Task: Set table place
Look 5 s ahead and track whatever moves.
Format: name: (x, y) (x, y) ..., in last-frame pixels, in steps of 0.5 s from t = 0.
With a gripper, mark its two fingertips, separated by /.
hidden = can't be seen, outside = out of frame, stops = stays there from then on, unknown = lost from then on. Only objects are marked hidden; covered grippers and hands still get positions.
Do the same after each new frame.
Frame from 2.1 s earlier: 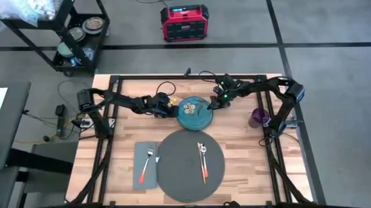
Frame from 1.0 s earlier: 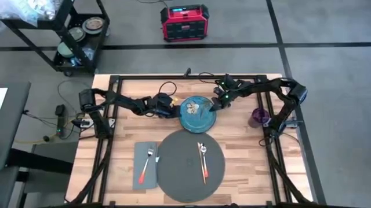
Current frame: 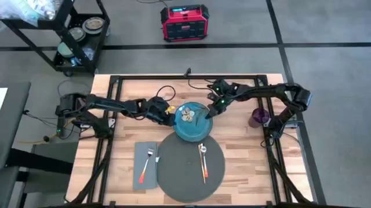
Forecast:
teal plate with flower pattern: (193, 122) (189, 133) (187, 149) (185, 159) (181, 166) (176, 173) (183, 172) (184, 170) (185, 170) (186, 166) (187, 157)
round gray placemat: (191, 165) (191, 165) (191, 165) (191, 165) (190, 166) (187, 168) (187, 168) (187, 168) (187, 167) (188, 164) (189, 155)
orange-handled spoon: (205, 161) (205, 161) (205, 161) (205, 161) (204, 161) (203, 162) (203, 162) (203, 161) (205, 161) (206, 160) (207, 151)
orange-handled knife: (202, 164) (202, 164) (202, 164) (202, 164) (201, 164) (200, 164) (200, 164) (200, 164) (201, 164) (202, 163) (203, 153)
left gripper: (176, 120)/(174, 124) (172, 133)/(169, 136) (168, 149)/(166, 152) (166, 160)/(163, 163) (164, 167)/(161, 169) (161, 170)/(158, 173) (164, 163)/(161, 165) (165, 151)/(162, 154) (169, 147)/(166, 150) (172, 142)/(169, 144) (174, 129)/(171, 131)
right gripper: (206, 117)/(209, 118) (203, 129)/(206, 131) (202, 144)/(205, 145) (199, 153)/(202, 155) (197, 158)/(200, 160) (197, 157)/(200, 158) (198, 151)/(201, 153) (207, 146)/(211, 150) (210, 148)/(214, 151) (211, 146)/(215, 149) (211, 134)/(215, 137)

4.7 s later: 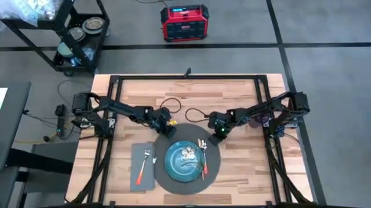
teal plate with flower pattern: (184, 161) (190, 154) stops
round gray placemat: (187, 159) (190, 152) stops
folded gray napkin: (143, 166) (143, 166) (143, 166) (143, 166) (143, 166) (143, 166) (145, 162) (148, 156) (148, 147) (147, 145) (147, 144)
orange-handled fork: (143, 166) (143, 166) (143, 166) (143, 166) (143, 166) (143, 166) (146, 162) (150, 155) (149, 147) (147, 144) (147, 144)
orange-handled spoon: (205, 157) (208, 146) stops
orange-handled knife: (201, 159) (205, 148) stops
left gripper: (173, 135)/(170, 138) (175, 124)/(172, 127) (175, 123)/(172, 125) (173, 126)/(170, 129) (165, 141)/(162, 144) (152, 163)/(149, 166) (151, 162)/(148, 164) (154, 154)/(151, 157) (154, 146)/(151, 148) (156, 140)/(153, 142) (152, 144)/(150, 147)
right gripper: (211, 143)/(215, 146) (211, 128)/(214, 132) (211, 127)/(214, 129) (212, 125)/(217, 128) (213, 127)/(219, 129) stops

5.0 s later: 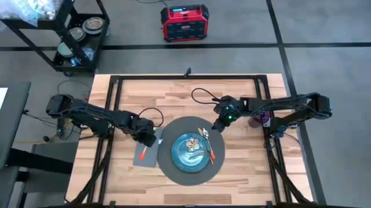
purple cup: (259, 118) (259, 118) (259, 118) (259, 118) (259, 118) (259, 118) (259, 118) (259, 118) (259, 118) (250, 116) (241, 113)
left gripper: (152, 144)/(150, 147) (151, 151)/(148, 153) (154, 147)/(151, 149) (158, 140)/(155, 142) (163, 133)/(160, 135) (160, 133)/(157, 135) (161, 134)/(158, 136) stops
right gripper: (213, 128)/(220, 132) (213, 128)/(220, 132) (213, 128)/(220, 132) (212, 127)/(219, 131) (212, 126)/(219, 130) (213, 124)/(220, 128) (217, 121)/(224, 126) (241, 120)/(250, 127) (241, 118)/(249, 125) (233, 117)/(240, 124) (225, 116)/(232, 122)

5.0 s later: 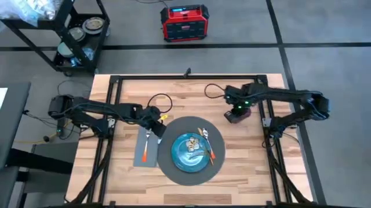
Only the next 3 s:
purple cup: (241, 113) (226, 110) (221, 107) stops
left gripper: (163, 135)/(160, 137) (163, 135)/(160, 137) (163, 135)/(160, 137) (162, 135)/(159, 138) (163, 136)/(147, 149) (155, 137)/(134, 150) (150, 138)/(126, 151)
right gripper: (225, 116)/(232, 122) (211, 116)/(218, 122) (211, 113)/(218, 120) (214, 110)/(221, 117) (214, 117)/(234, 131) (213, 129)/(237, 142) (213, 136)/(238, 150)

